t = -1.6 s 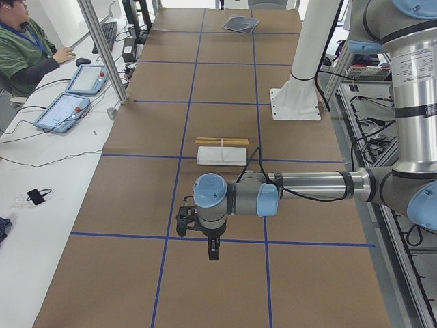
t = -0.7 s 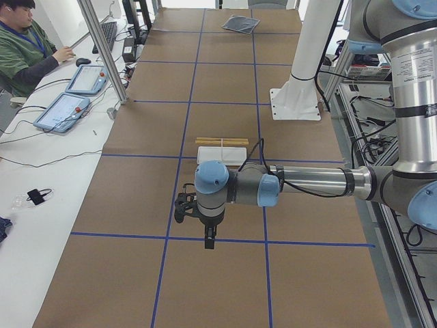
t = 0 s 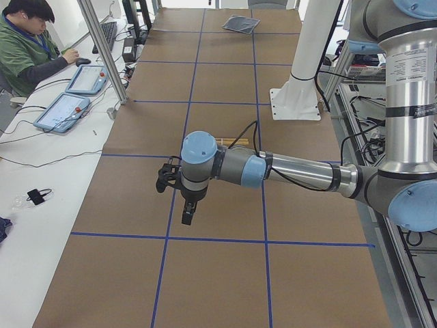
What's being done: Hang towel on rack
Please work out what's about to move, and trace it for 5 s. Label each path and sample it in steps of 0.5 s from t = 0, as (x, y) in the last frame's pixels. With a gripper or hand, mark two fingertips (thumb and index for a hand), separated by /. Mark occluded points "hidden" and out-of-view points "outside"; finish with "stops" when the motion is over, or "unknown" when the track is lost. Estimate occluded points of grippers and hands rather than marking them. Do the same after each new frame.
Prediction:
grey and blue towel: (241, 24) (241, 24) (241, 24) (241, 24) (241, 24) (241, 24) (241, 24) (240, 25) (240, 25) (226, 24) (209, 22)
robot's left gripper: (187, 221)/(194, 198) (168, 211)/(180, 190) (163, 206)/(176, 186) (162, 203)/(175, 183) (162, 203)/(175, 183) (163, 205)/(176, 184) (163, 205)/(176, 185) (164, 206)/(177, 185) (164, 207)/(177, 186) (166, 205)/(178, 184) (163, 199)/(177, 180)
robot's right gripper: (213, 7)/(212, 0) (215, 7)/(215, 1) (223, 14)/(222, 8) (230, 20)/(228, 14) (234, 23)/(231, 17) (233, 25)/(230, 20) (234, 26)/(231, 21) (234, 26)/(232, 23) (232, 25)/(232, 25) (223, 20)/(222, 20) (202, 9)/(202, 9)

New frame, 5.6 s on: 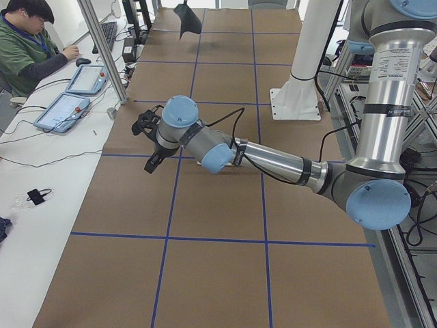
grey and blue towel: (188, 20) (188, 33) hidden hidden hidden hidden (206, 81) stops
robot's left gripper: (152, 168)/(167, 150) (156, 133)/(165, 114) (171, 104)/(170, 85) (190, 85)/(184, 68) (197, 77)/(188, 62) (197, 75)/(187, 62) (196, 76)/(187, 63) (197, 76)/(188, 64) (198, 76)/(191, 64) (197, 73)/(193, 67) (196, 70)/(196, 70)
robot's right gripper: (188, 6)/(188, 6) (187, 15)/(187, 15) (188, 30)/(188, 30) (192, 48)/(192, 48) (196, 57)/(196, 57) (200, 59)/(200, 59) stops

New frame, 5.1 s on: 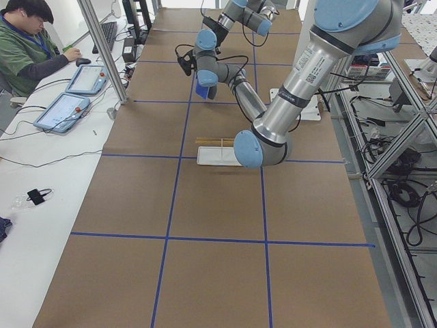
grey and blue towel: (206, 81) (206, 81) (204, 85) (202, 89) (204, 93) (207, 106) (210, 120) hidden hidden hidden hidden
robot's left gripper: (196, 70)/(196, 70) (196, 69)/(196, 69) (195, 68)/(195, 68) (194, 68)/(194, 68) (199, 69)/(199, 69) (200, 81)/(200, 81) (204, 101)/(204, 101) (208, 122)/(208, 122) (196, 145)/(196, 145) (196, 163)/(195, 158) (192, 180)/(193, 160)
robot's right gripper: (201, 60)/(201, 60) (201, 59)/(201, 59) (206, 58)/(200, 52) (207, 56)/(201, 50) (198, 46)/(195, 38) (190, 34)/(186, 26) (189, 20)/(185, 14) (194, 13)/(189, 6) (196, 9)/(190, 3) (204, 7)/(200, 1) (214, 5)/outside

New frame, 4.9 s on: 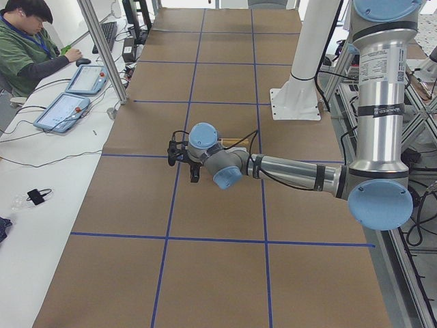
person's hand: (76, 49)/(82, 55) (76, 49)/(82, 55) (76, 50)/(82, 55) (53, 37)/(56, 38) (10, 13)/(7, 6) outside outside outside outside outside outside
robot's left gripper: (193, 175)/(194, 158) (180, 209)/(186, 188) (183, 239)/(191, 217) (193, 235)/(198, 212) (192, 233)/(197, 210) (190, 232)/(196, 208) (192, 234)/(197, 210) (196, 237)/(200, 214) stops

